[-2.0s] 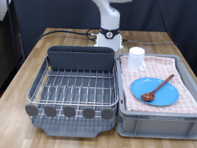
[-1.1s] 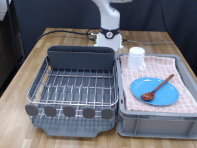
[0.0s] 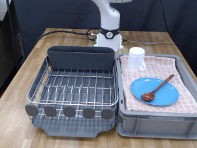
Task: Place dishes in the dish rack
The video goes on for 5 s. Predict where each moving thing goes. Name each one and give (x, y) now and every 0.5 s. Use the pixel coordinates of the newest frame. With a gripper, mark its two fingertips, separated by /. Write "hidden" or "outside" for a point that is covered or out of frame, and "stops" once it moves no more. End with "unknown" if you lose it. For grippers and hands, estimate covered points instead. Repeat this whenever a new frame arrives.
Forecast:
brown wooden spoon: (157, 89) (157, 89) (157, 89) (157, 89) (157, 89) (157, 89) (157, 89) (157, 89) (158, 88) (162, 84) (159, 68)
gripper: outside (154, 7)/(180, 10) (152, 29)/(177, 32) (153, 38)/(177, 42) (156, 56)/(179, 60) (152, 71)/(173, 76) (149, 81)/(170, 86) (153, 84)/(167, 89) (161, 86)/(164, 87) (164, 80)/(166, 81) (162, 65)/(163, 65)

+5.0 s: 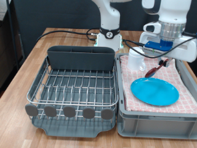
brown wooden spoon: (159, 68) (151, 56) (140, 46) (132, 41) (117, 33) (105, 28) (99, 27) (99, 31) (99, 37) (96, 44) (90, 51)
gripper: (162, 65)/(163, 65) (156, 52)/(158, 53) (147, 42)/(148, 42) (136, 40)/(137, 40) (120, 33)/(121, 33) (111, 27)/(111, 27) (101, 25)/(101, 25) (104, 28)/(104, 29) (107, 37)/(107, 37) (103, 40)/(103, 40) (98, 40)/(99, 43)

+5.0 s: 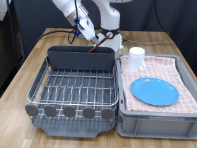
gripper: (98, 40)/(99, 43) (94, 41)/(96, 46) (103, 28)/(106, 34) (114, 13)/(123, 17) (131, 15)/(146, 17) (134, 21)/(150, 24) (136, 27)/(155, 32) (139, 36)/(159, 41) (142, 47)/(161, 52) (138, 50)/(158, 55) (137, 59)/(156, 63)

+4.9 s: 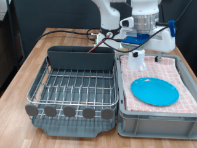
blue plate: (155, 92) (155, 92) (155, 92) (155, 92) (157, 92) (159, 93) (164, 95) (167, 95) (167, 95) (157, 84) (148, 72)
gripper: (137, 57)/(156, 61) (136, 68)/(156, 70) (136, 76)/(155, 76) (136, 79)/(154, 79) (138, 82)/(156, 82) (140, 84)/(159, 83) (143, 84)/(155, 84) (149, 83)/(150, 83) (147, 82)/(147, 82) (142, 68)/(142, 68) (134, 54)/(134, 54)

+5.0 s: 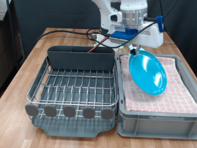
blue plate: (148, 72) (135, 60) (129, 54) (98, 47) (74, 44) (72, 47) (70, 50) (66, 54) (63, 60) (63, 66) (63, 71)
gripper: (134, 54)/(134, 54) (123, 39)/(124, 39) (118, 34)/(118, 34) (90, 26)/(91, 26) (63, 23)/(63, 23) (60, 25)/(61, 25) (58, 29)/(58, 29) (55, 33)/(55, 33) (52, 39)/(53, 39) (55, 45)/(56, 46) (56, 51)/(57, 51)

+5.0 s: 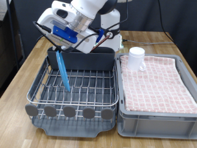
blue plate: (63, 71) (62, 73) (62, 76) (62, 78) (62, 80) stops
gripper: (56, 51)/(57, 51) (55, 54)/(55, 55) (54, 60)/(56, 61) (50, 59)/(66, 65) (47, 40)/(71, 47) (49, 17)/(75, 21) outside/(80, 4) (79, 9)/(105, 11) (113, 15)/(135, 13) (138, 19)/(157, 15) (139, 20)/(158, 17)

